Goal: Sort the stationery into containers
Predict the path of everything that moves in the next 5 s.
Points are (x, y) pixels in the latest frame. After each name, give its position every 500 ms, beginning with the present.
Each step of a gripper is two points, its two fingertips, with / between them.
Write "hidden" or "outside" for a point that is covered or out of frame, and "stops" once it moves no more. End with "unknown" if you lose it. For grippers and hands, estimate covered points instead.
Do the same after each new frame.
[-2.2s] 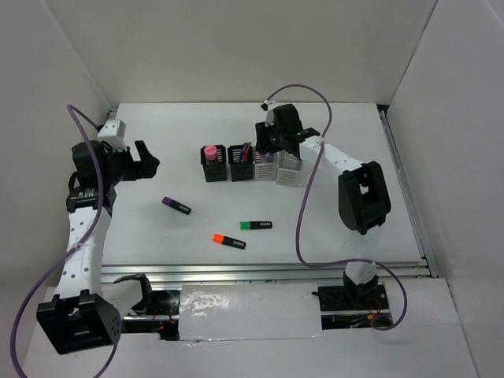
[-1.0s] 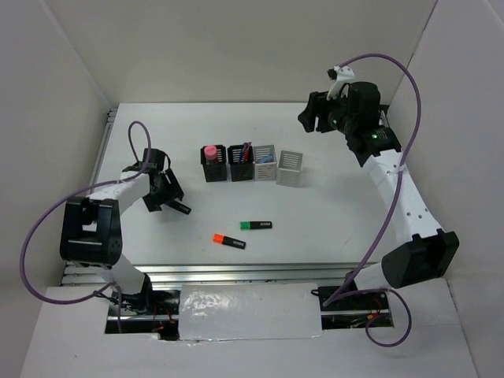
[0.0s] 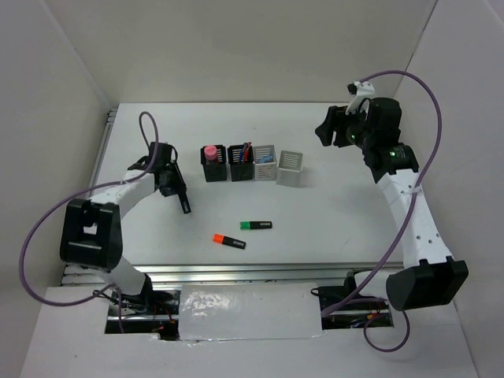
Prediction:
purple-capped highlighter: (182, 199) (234, 166) (282, 155) (291, 151) (289, 160) (287, 167) hidden (287, 167) stops
green-capped highlighter: (256, 225) (256, 225) (256, 225) (256, 225) (256, 225) (256, 225) (256, 225) (256, 225) (255, 214) (290, 136) (299, 133)
robot's left gripper: (178, 191)/(185, 189) (232, 151)/(240, 154) (288, 134)/(295, 139) (291, 140)/(298, 144) (283, 132)/(301, 143) (142, 78)/(167, 76) (123, 140)/(145, 133) (123, 137)/(145, 130) (123, 143)/(145, 136) (131, 148)/(152, 141) (136, 145)/(157, 139)
robot's right gripper: (317, 129)/(334, 127) (332, 138)/(349, 137) (342, 143)/(359, 143) (342, 146)/(363, 146) (341, 151)/(362, 148) (266, 198)/(272, 182) (246, 230)/(250, 212) (250, 235)/(252, 218) (250, 230)/(251, 223) (283, 125)/(289, 121) (294, 132)/(301, 130)

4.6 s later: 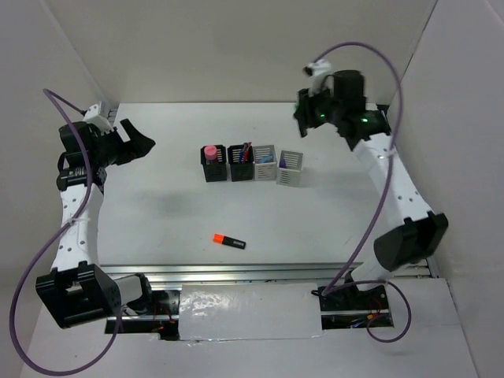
green-capped highlighter: (301, 120) (298, 134) (295, 151) (292, 163) stops
orange-capped highlighter: (229, 241) (229, 241) (229, 241) (229, 241) (229, 241) (229, 241) (229, 240) (246, 202) (286, 123) (295, 129) (295, 149)
robot's left gripper: (132, 147)/(153, 141) (136, 145)/(157, 139) (135, 145)/(157, 139) (134, 145)/(156, 138) (121, 166)/(145, 160) (121, 189)/(145, 183) (109, 176)/(132, 167) (110, 173)/(133, 164) (129, 161)/(152, 157) stops
robot's right gripper: (292, 117)/(299, 114) (294, 134)/(300, 132) (290, 142)/(296, 140) (279, 143)/(289, 136) (227, 224)/(232, 211) (223, 242)/(229, 227) (220, 244)/(226, 231) (225, 230)/(228, 224) (289, 99)/(296, 96) (290, 130)/(295, 128) (288, 137)/(293, 135)

